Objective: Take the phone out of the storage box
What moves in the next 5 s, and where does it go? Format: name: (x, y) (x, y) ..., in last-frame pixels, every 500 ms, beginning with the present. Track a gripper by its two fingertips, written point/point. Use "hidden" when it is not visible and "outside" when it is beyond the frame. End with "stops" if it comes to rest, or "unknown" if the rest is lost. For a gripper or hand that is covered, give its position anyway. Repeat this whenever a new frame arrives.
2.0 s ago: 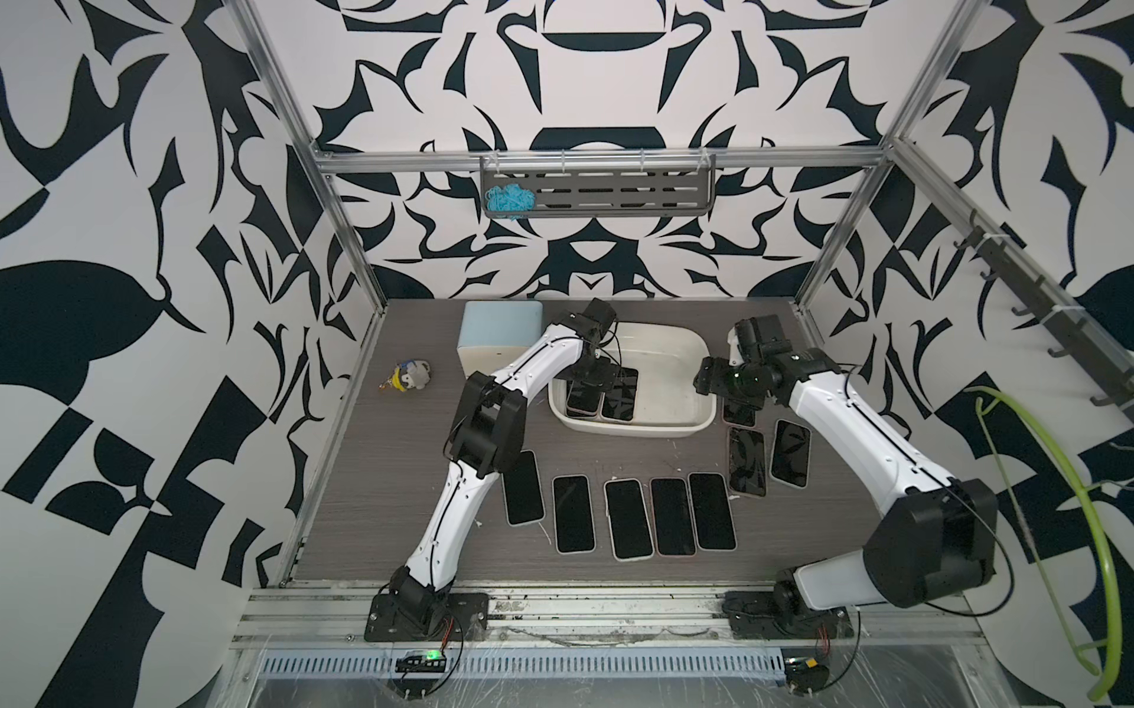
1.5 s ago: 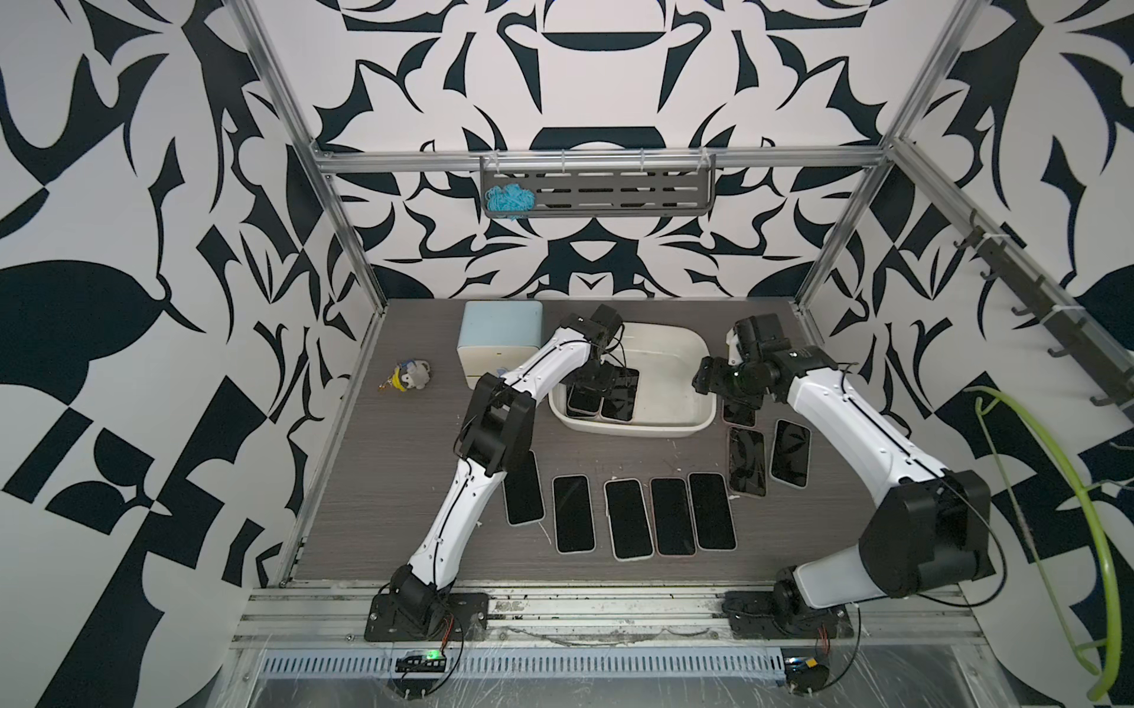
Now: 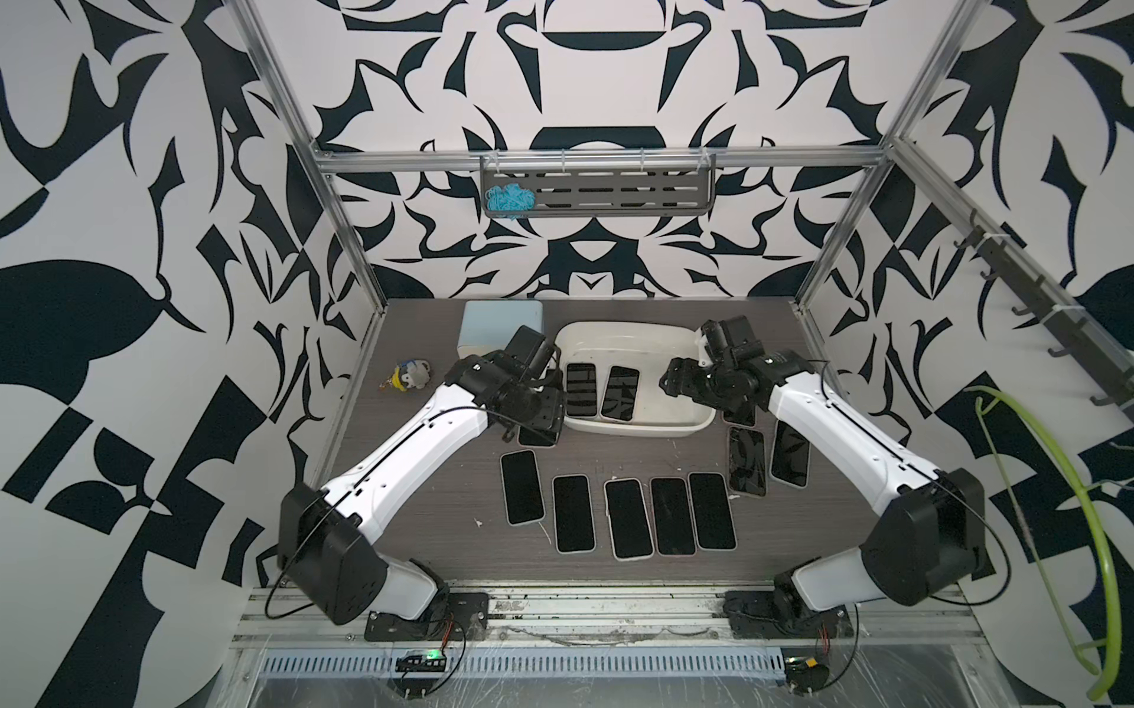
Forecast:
black smartphone: (542, 414) (492, 453) (480, 459) (476, 447) (482, 440) stops
left gripper: (524, 416)/(562, 419) (473, 459)/(513, 455) (461, 463)/(500, 459) (458, 448)/(495, 446) (463, 440)/(501, 438) (466, 432)/(510, 429) (484, 434)/(510, 420) (498, 440)/(511, 419) stops
right gripper: (664, 388)/(691, 398) (641, 391)/(669, 400) (628, 383)/(656, 393) (624, 382)/(654, 391) (608, 378)/(640, 385) (583, 374)/(618, 380) (564, 379)/(602, 381) (562, 386)/(601, 386) (564, 389)/(601, 388) (568, 387)/(606, 385) (579, 373)/(615, 371)

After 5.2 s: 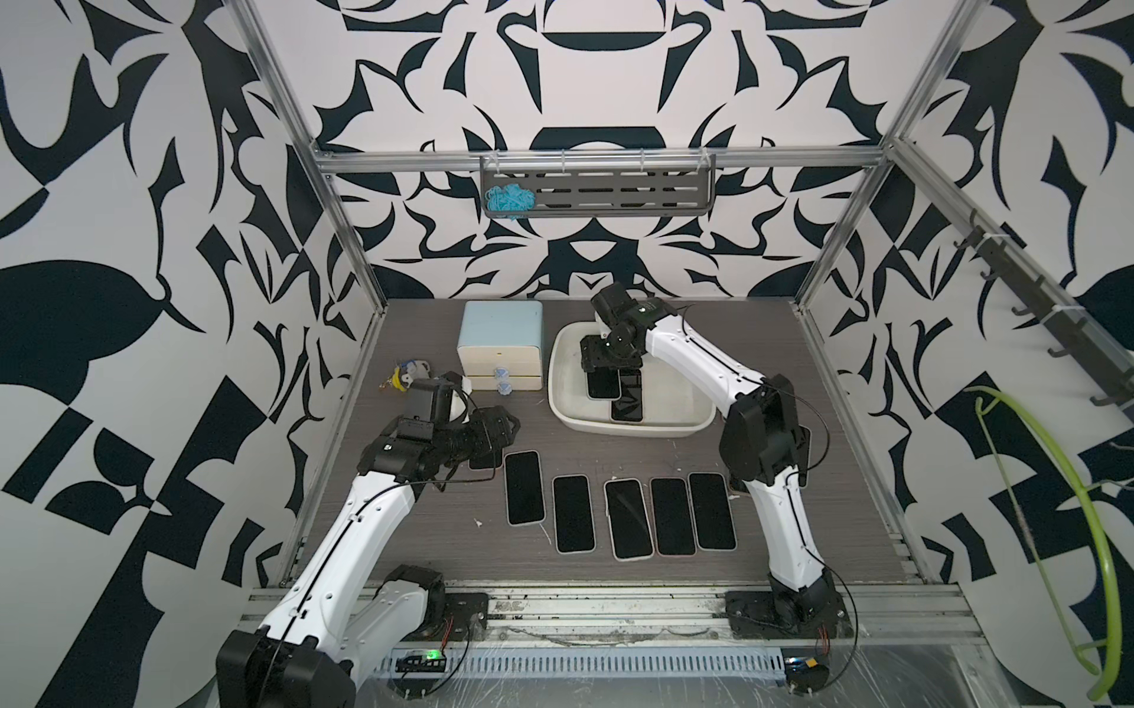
black smartphone: (485, 437) (485, 437) (485, 437) (485, 437) (485, 437) (485, 437) (485, 437) (488, 437) (499, 435) (512, 434) (512, 434)
black smartphone: (602, 372) (622, 375) (585, 397) (558, 413) (528, 423) (464, 444) (457, 435) (456, 426) (472, 418) stops
left gripper: (505, 441)/(517, 419) (512, 434)/(523, 412) (534, 437)/(542, 417) (545, 435)/(550, 417) (519, 439)/(526, 424) (457, 460)/(471, 453) (449, 446)/(463, 437) (446, 434)/(460, 423) (463, 429)/(474, 416) (469, 430)/(478, 412) (455, 419)/(475, 393)
right gripper: (585, 365)/(620, 363) (604, 368)/(641, 366) (568, 388)/(605, 387) (542, 399)/(577, 400) (541, 388)/(574, 392) (551, 377)/(581, 382) (575, 382)/(605, 386) (598, 384)/(628, 388) (615, 381)/(646, 385) (607, 389)/(645, 389) (606, 388)/(645, 386)

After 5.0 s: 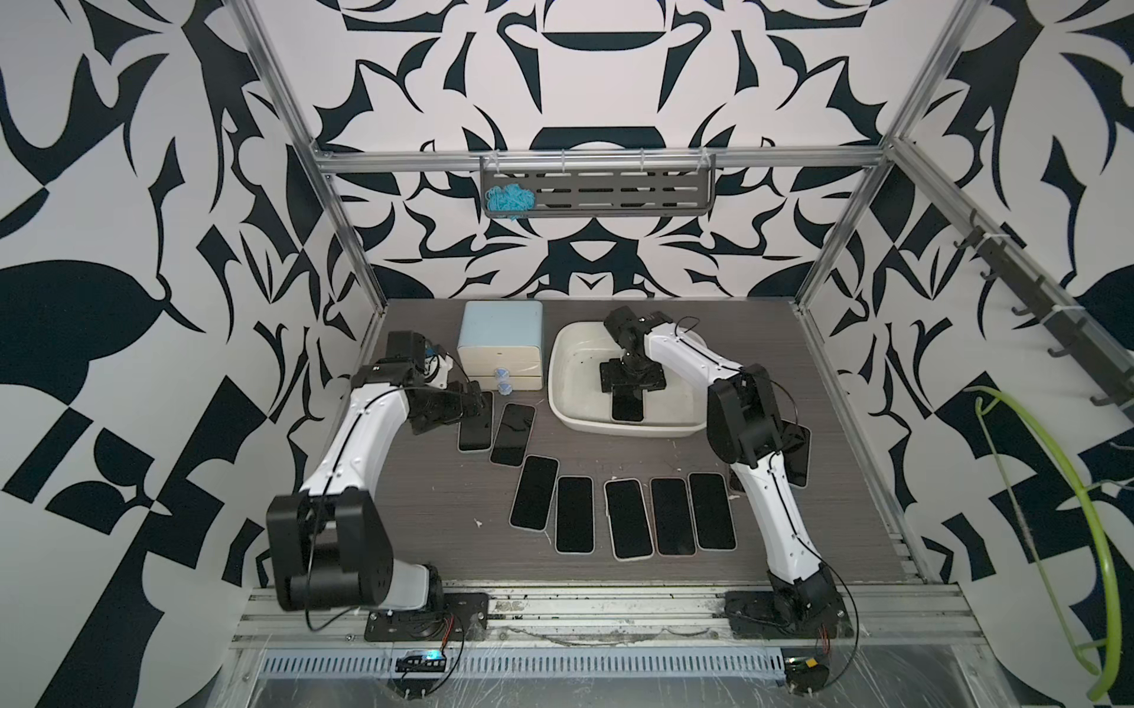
black smartphone with pale pink case: (627, 395) (629, 395) (633, 396) (636, 393) (615, 387) (594, 384) (569, 391) (548, 409) (505, 468) (491, 515) (495, 516)
left gripper: (455, 419)/(475, 393) (473, 419)/(482, 389) (478, 416)/(491, 386) (478, 419)/(487, 391) (519, 416)/(529, 391) (553, 411)/(563, 391) (559, 406)/(566, 389) (538, 417)/(545, 402) (498, 483)/(509, 470) (483, 525)/(498, 512) (487, 529)/(505, 512)
right gripper: (606, 388)/(645, 386) (610, 388)/(647, 386) (613, 388)/(650, 386) (618, 382)/(656, 381) (597, 375)/(634, 375) (574, 371)/(611, 371) (551, 374)/(588, 375) (546, 374)/(579, 378) (557, 369)/(589, 374) (572, 390)/(604, 396) (596, 380)/(626, 387)

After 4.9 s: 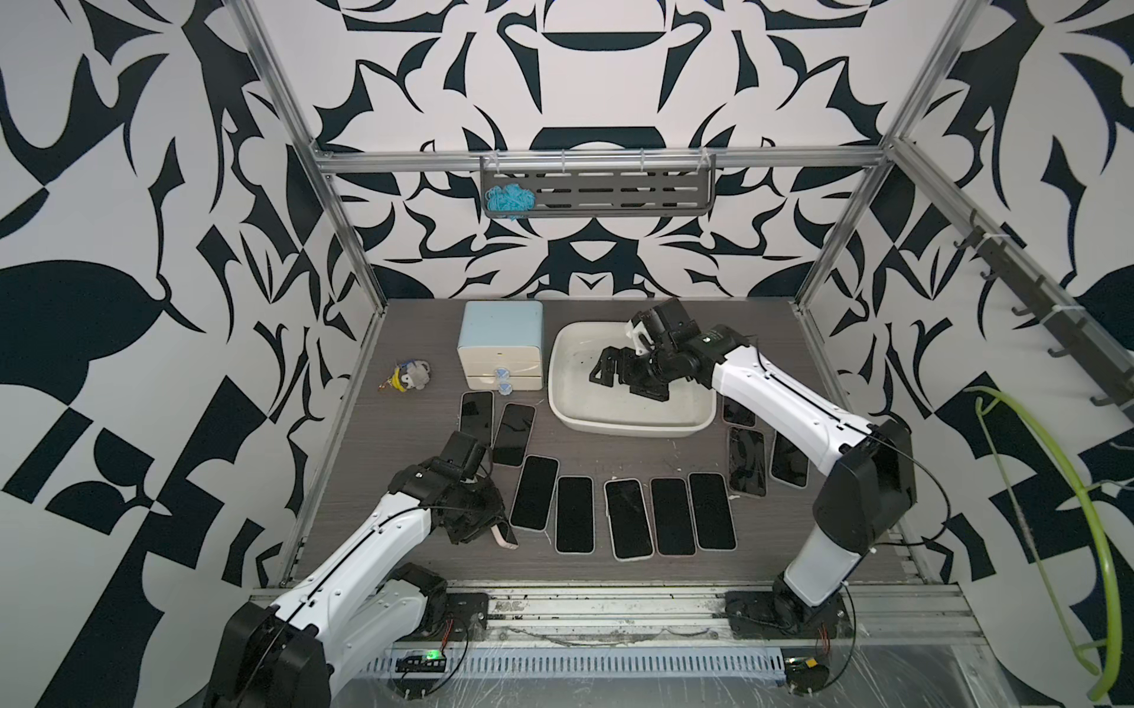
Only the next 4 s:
left gripper: (489, 529)/(505, 513) (478, 527)/(506, 505) (468, 526)/(507, 497) (465, 488)/(494, 463) (456, 463)/(477, 444) (448, 451)/(466, 438) (457, 445)/(471, 430) (471, 439)/(480, 417) (470, 432)/(480, 411)
right gripper: (594, 379)/(624, 386) (608, 386)/(637, 394) (622, 393)/(650, 402) (685, 392)/(706, 409) (724, 417)/(739, 432) (728, 429)/(743, 438) (721, 422)/(737, 431) stops

